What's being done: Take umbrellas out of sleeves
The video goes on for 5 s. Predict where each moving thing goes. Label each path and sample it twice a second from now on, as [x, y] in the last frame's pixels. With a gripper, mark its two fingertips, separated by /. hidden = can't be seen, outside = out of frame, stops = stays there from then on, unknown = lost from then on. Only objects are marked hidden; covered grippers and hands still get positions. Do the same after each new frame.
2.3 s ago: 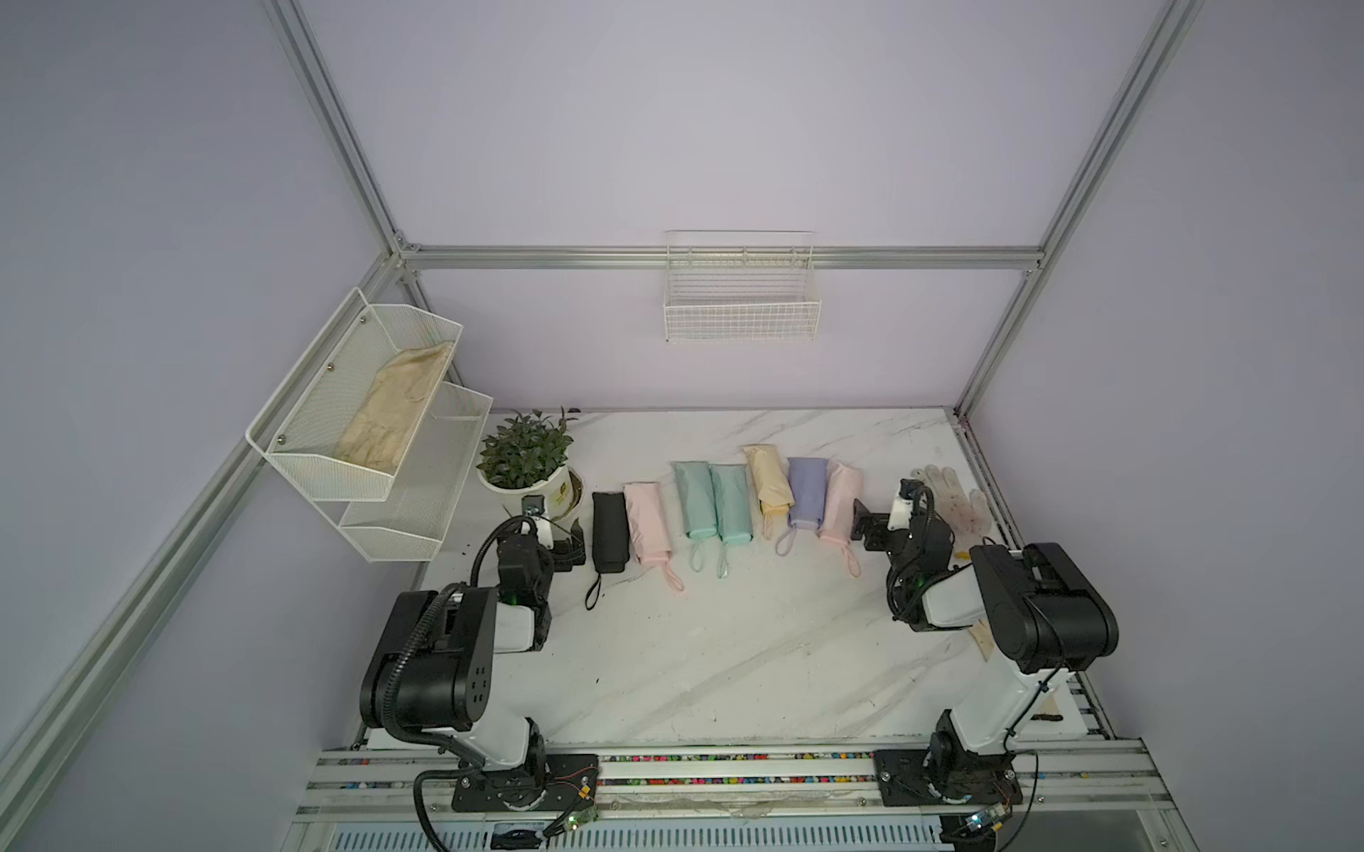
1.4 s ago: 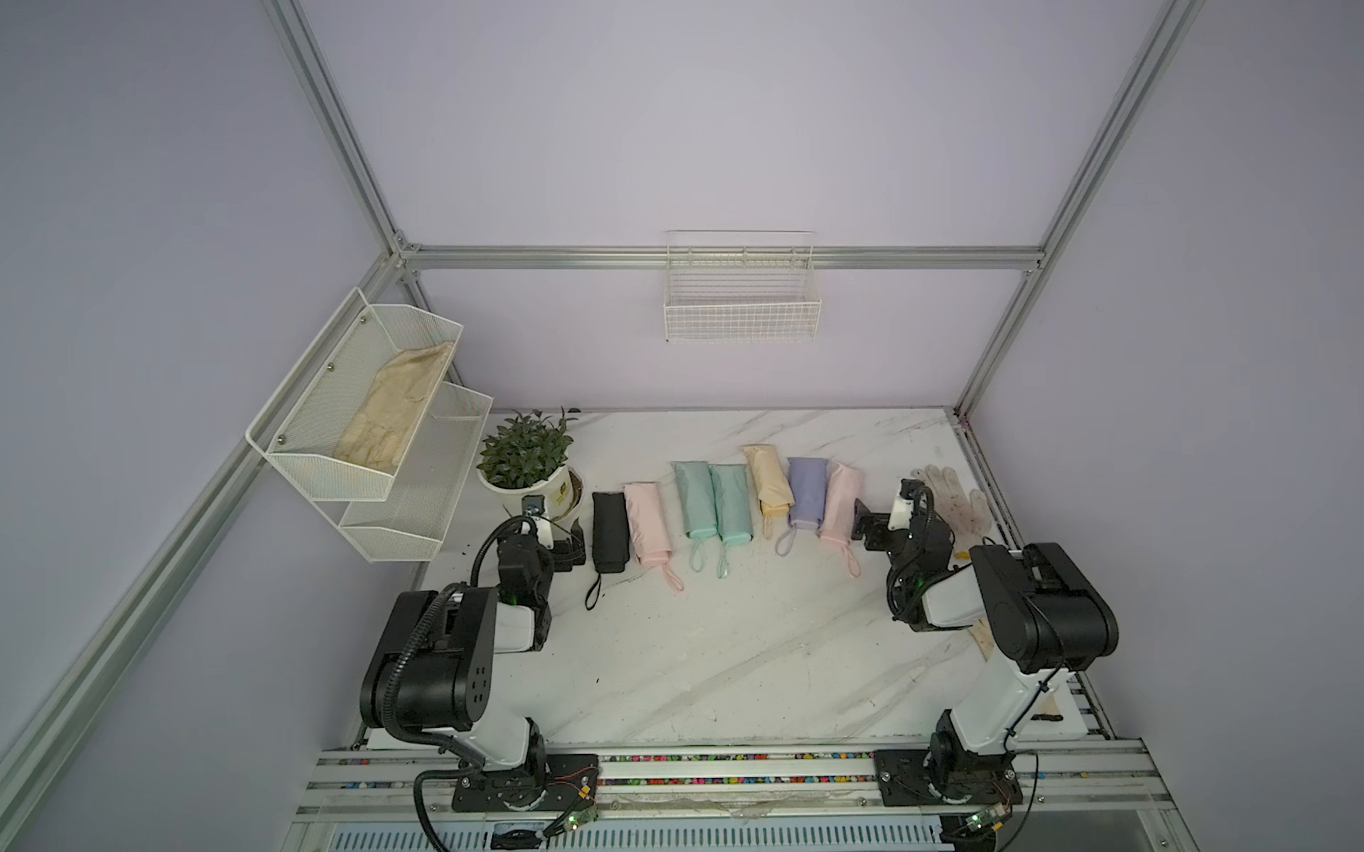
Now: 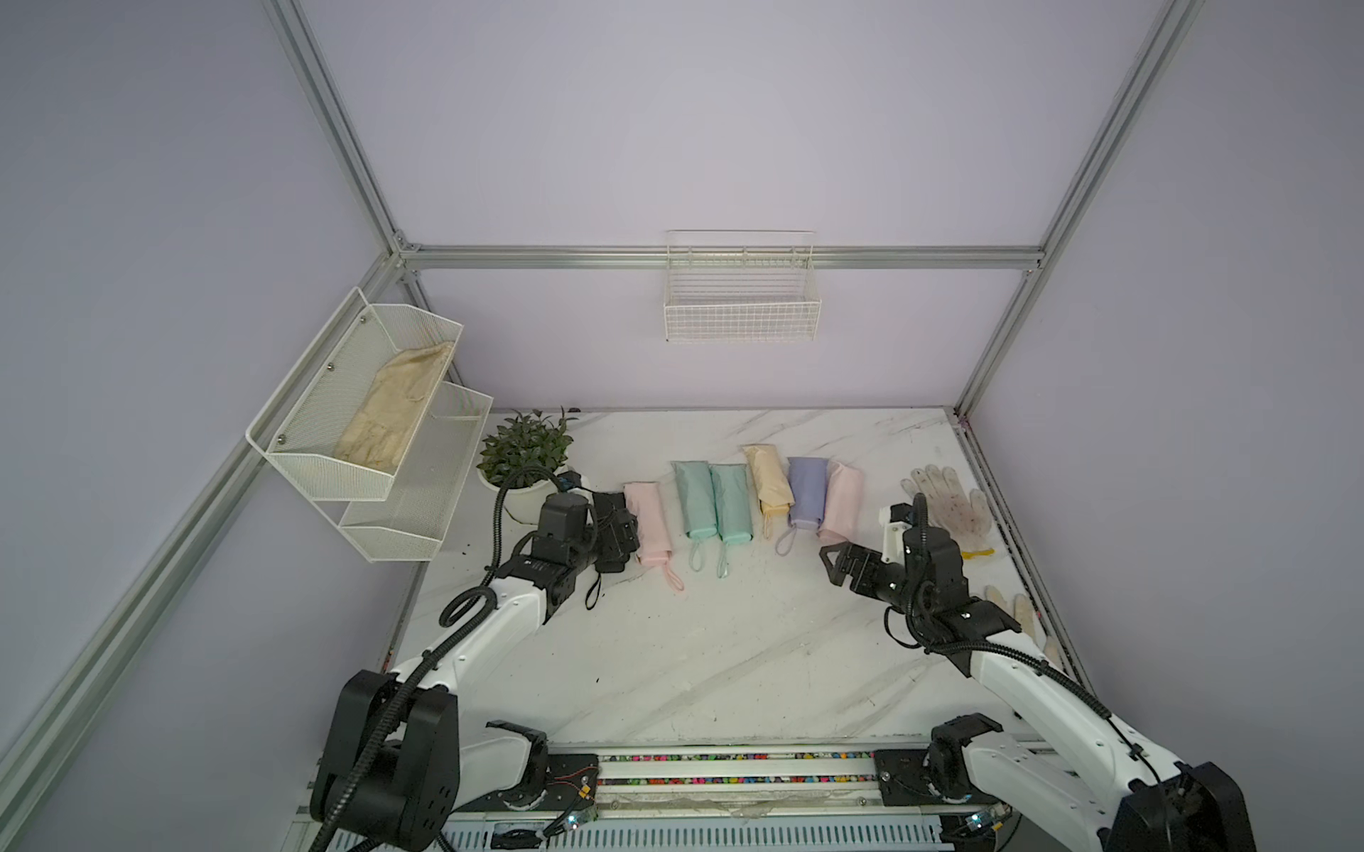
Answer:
robot's left gripper: [587, 535]/[634, 522] [590, 544]/[634, 538] [585, 542]/[623, 538] [589, 547]/[627, 543] [591, 546]/[632, 541] [589, 551]/[623, 546] [582, 590]/[615, 579] [577, 593]/[626, 578] [586, 554]/[636, 552] [571, 543]/[620, 541] [573, 554]/[620, 548]
robot's right gripper: [822, 552]/[860, 565] [811, 564]/[848, 574] [813, 564]/[849, 573] [813, 563]/[849, 572] [814, 561]/[851, 570] [815, 563]/[852, 572] [811, 569]/[848, 580] [796, 576]/[830, 587] stops

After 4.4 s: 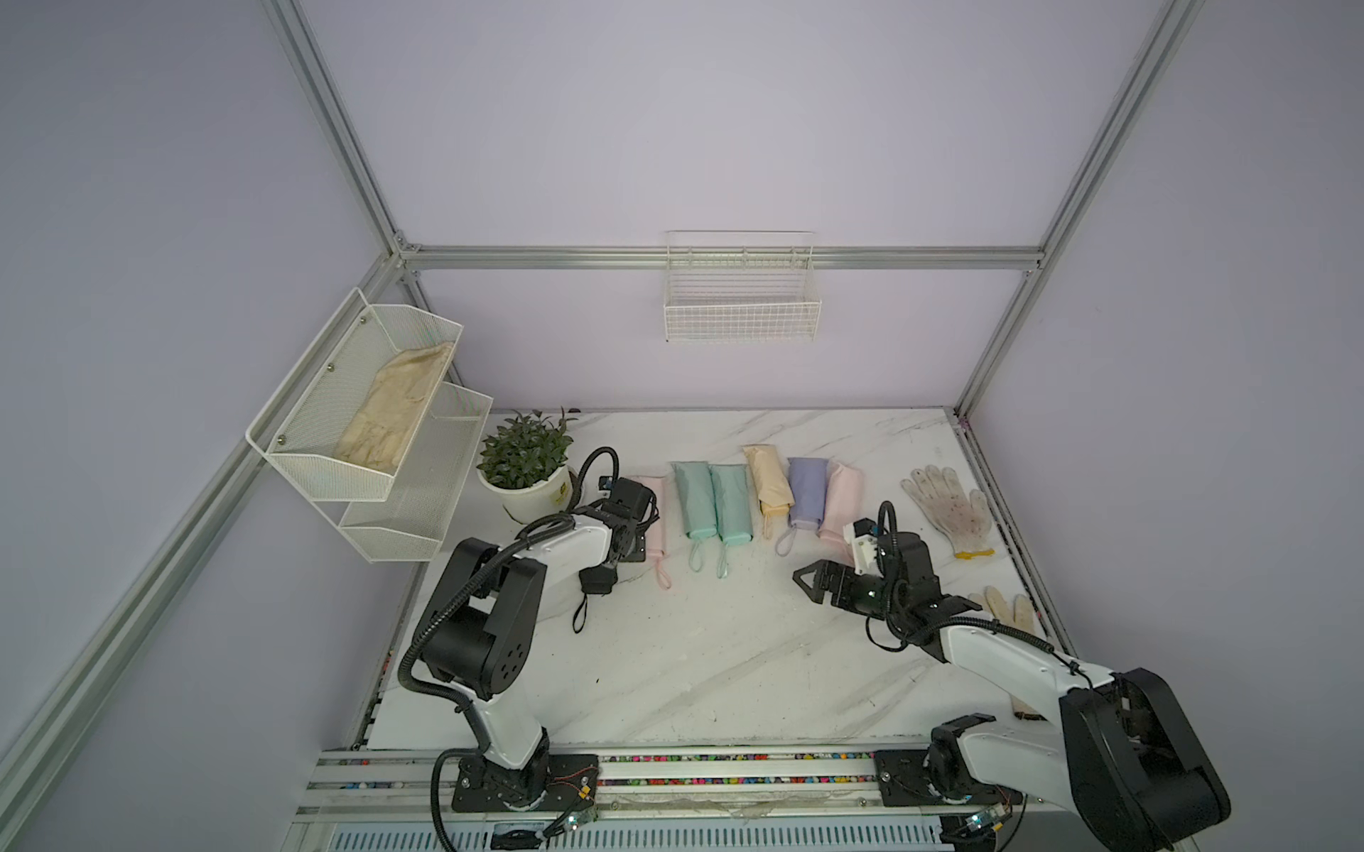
black umbrella sleeve: [603, 550] [603, 550] [604, 549] [608, 546] [612, 561] [625, 575] [635, 579] [634, 581] [628, 588] [621, 596] [620, 596]
black folding umbrella: [603, 556] [603, 556] [604, 556] [608, 553] [612, 567] [626, 582] [637, 586] [634, 586] [629, 592] stops
robot's left gripper: [576, 544]/[625, 545] [570, 551]/[618, 546] [592, 564]/[635, 556] [598, 581]/[635, 572] [599, 604]/[625, 595] [626, 623]/[663, 610] [582, 581]/[632, 559] [540, 566]/[585, 535] [549, 570]/[591, 539] [570, 579]/[601, 553] [585, 567]/[601, 551]
robot's right gripper: [795, 576]/[828, 586] [796, 574]/[828, 584] [797, 573]/[829, 582] [799, 571]/[831, 579] [798, 575]/[829, 584] [746, 595]/[780, 594] [692, 626]/[726, 613] [629, 590]/[661, 581] [608, 591]/[636, 582] [644, 595]/[673, 581] [678, 625]/[702, 614]

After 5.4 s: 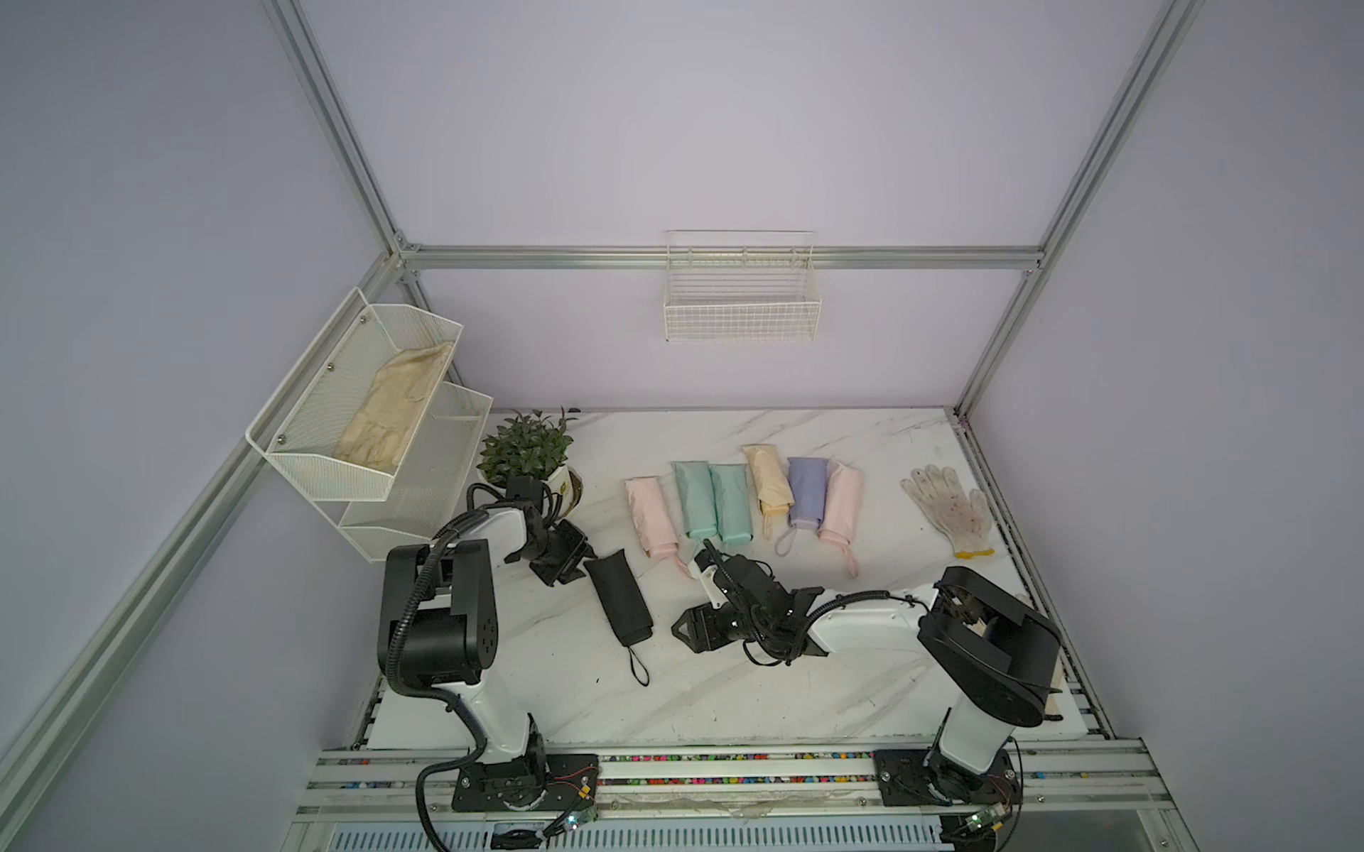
robot's right gripper: [672, 633]/[697, 623] [672, 641]/[696, 632] [663, 645]/[686, 635] [637, 659]/[649, 651] [628, 664]/[640, 657] [624, 654]/[624, 654] [622, 660]/[623, 659] [636, 659]/[636, 659] [649, 662]/[649, 662] [670, 667]/[671, 667] [685, 671]/[686, 670]

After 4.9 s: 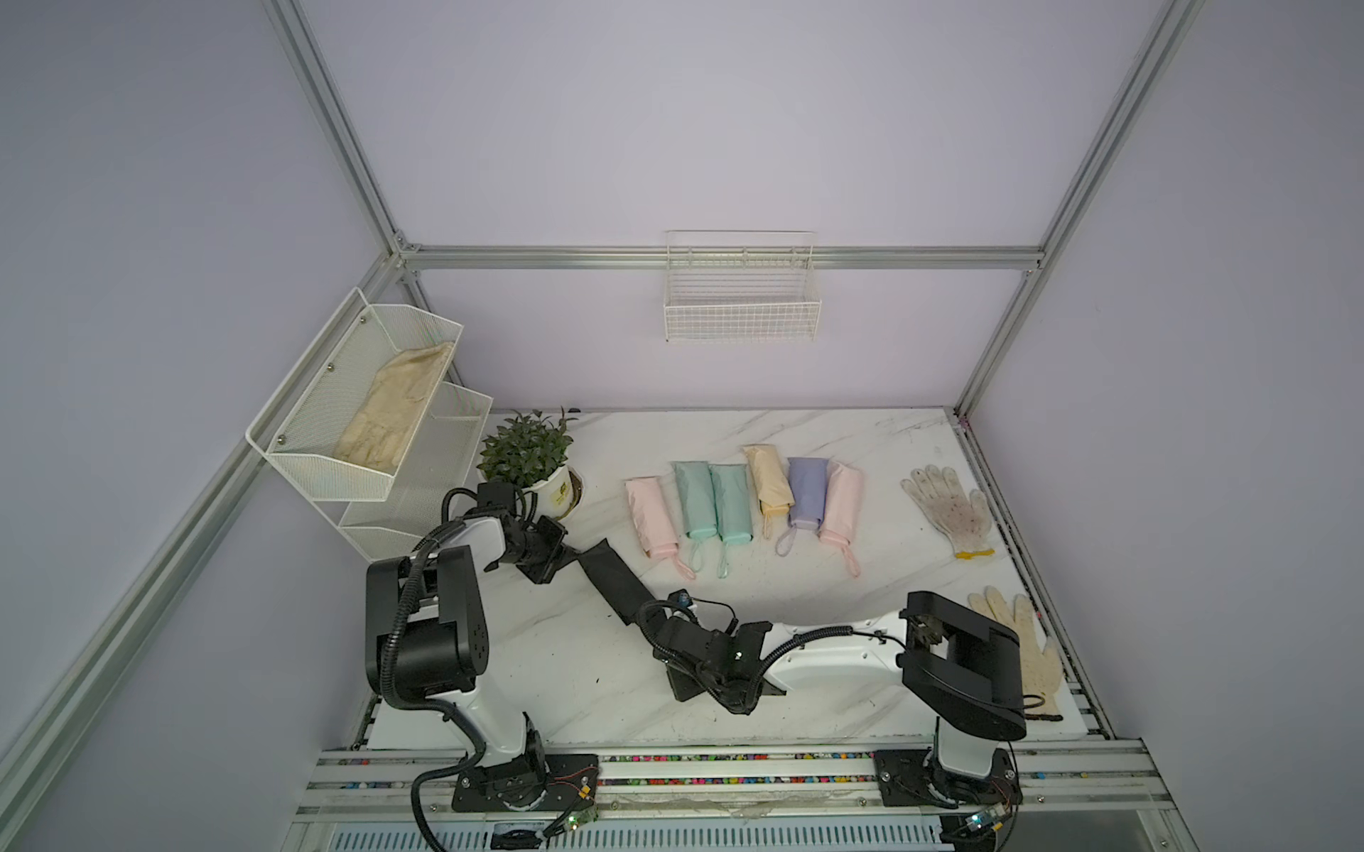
robot's right gripper: [682, 670]/[683, 670] [694, 679]/[695, 678] [654, 627]/[688, 610] [631, 618]/[661, 596] [626, 615]/[651, 597] [632, 617]/[649, 605] [643, 640]/[659, 628] [655, 635]/[674, 623] [662, 633]/[681, 622] [643, 642]/[675, 618] [625, 623]/[653, 601]

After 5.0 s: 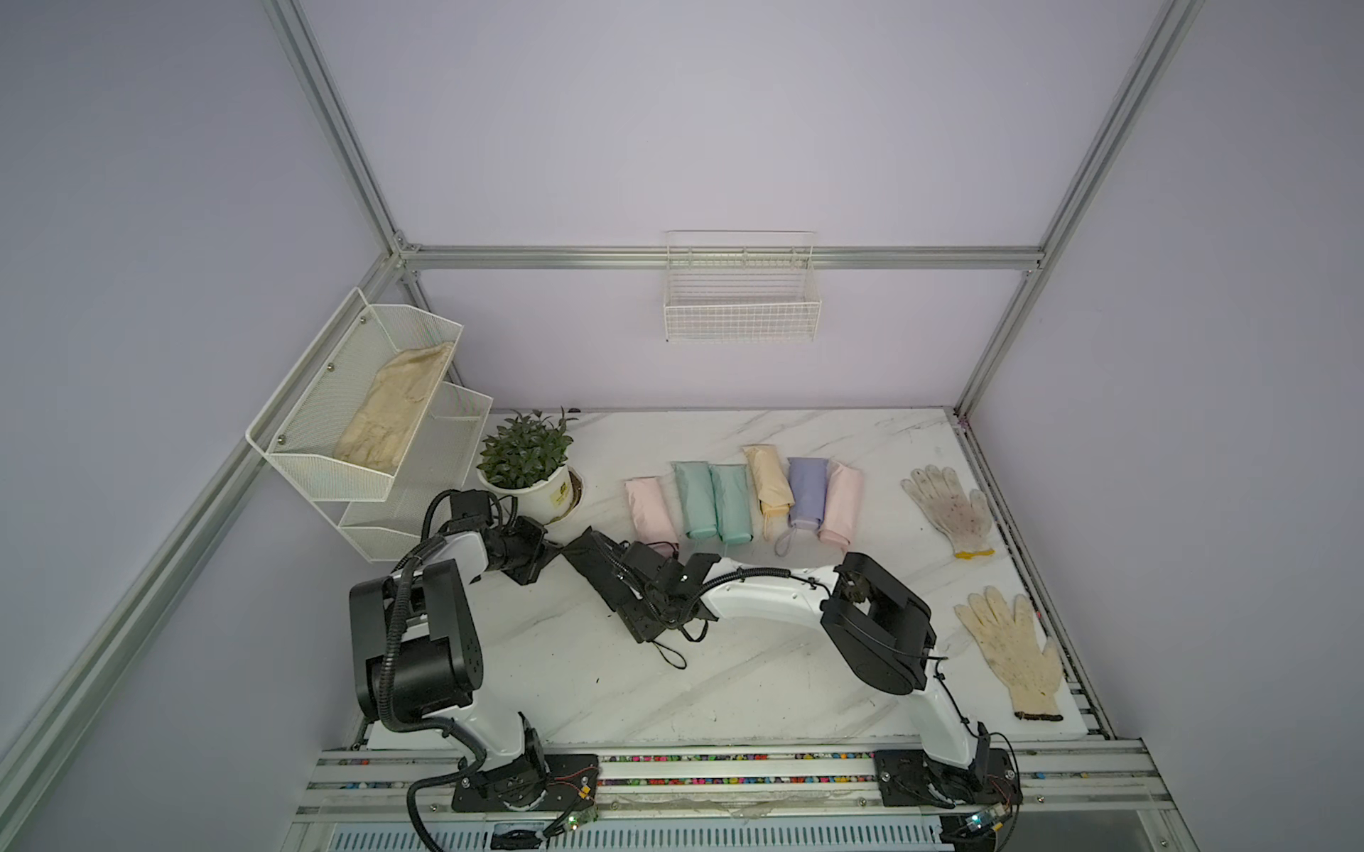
black umbrella sleeve: [601, 569] [601, 569] [610, 579] [598, 566] [579, 550] [546, 537] [529, 557] [515, 563] stops
black folding umbrella: [629, 599] [631, 601] [646, 624] [670, 640] [688, 636] [693, 631] [688, 632] [657, 625] [588, 607] [553, 597] [543, 594]
robot's left gripper: [561, 548]/[561, 547] [562, 547]/[562, 546] [568, 557]/[568, 556] [559, 548]/[559, 547] [551, 522]/[552, 521] [536, 499]/[537, 498] [505, 521]/[506, 520] [484, 536]/[516, 505] [480, 529]/[514, 500] [494, 527]/[529, 500] [556, 511]/[593, 495]
robot's right gripper: [626, 624]/[654, 602] [632, 622]/[649, 609] [647, 646]/[664, 633] [671, 662]/[689, 649] [690, 651]/[708, 639] [694, 650]/[712, 638] [687, 652]/[704, 640] [656, 647]/[673, 635] [573, 623]/[590, 624] [540, 602]/[563, 612] [607, 544]/[632, 549]

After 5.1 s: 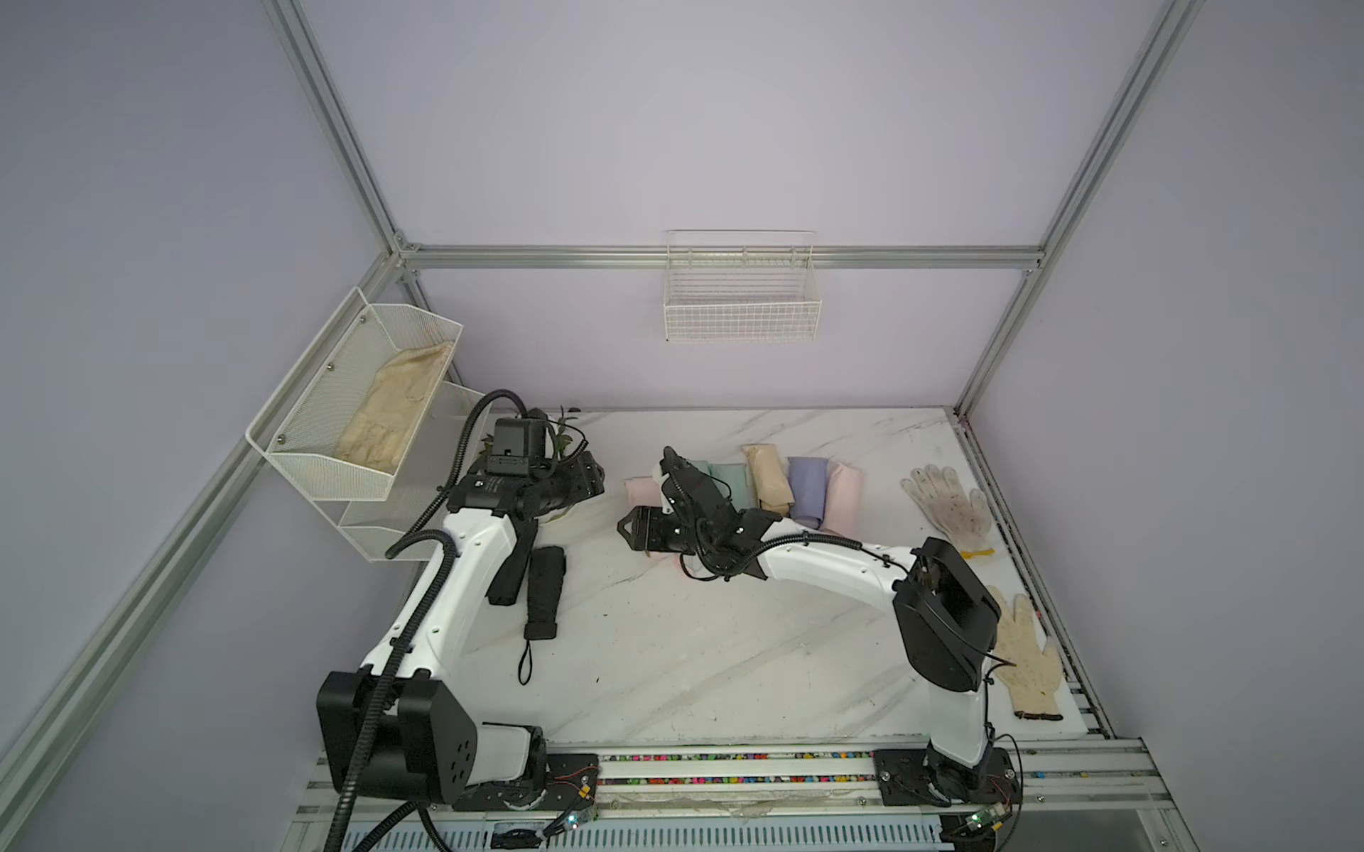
pink sleeved umbrella: [650, 518] [650, 518] [651, 519] [660, 535] [678, 588] stops
robot's left gripper: [565, 487]/[603, 473] [589, 464]/[630, 457] [590, 463]/[637, 452] [582, 474]/[626, 457] [613, 498]/[647, 480] [623, 527]/[660, 513] [624, 547]/[660, 533] [634, 561]/[659, 530] [633, 575]/[653, 544] [638, 565]/[654, 543] [654, 560]/[659, 553]
robot's right gripper: [616, 531]/[643, 532] [632, 542]/[666, 535] [636, 522]/[671, 515] [655, 545]/[679, 540] [670, 604]/[695, 596] [680, 592]/[715, 581] [725, 637]/[757, 625] [720, 635]/[750, 624] [722, 632]/[752, 621] [730, 637]/[760, 626] [735, 639]/[765, 628]

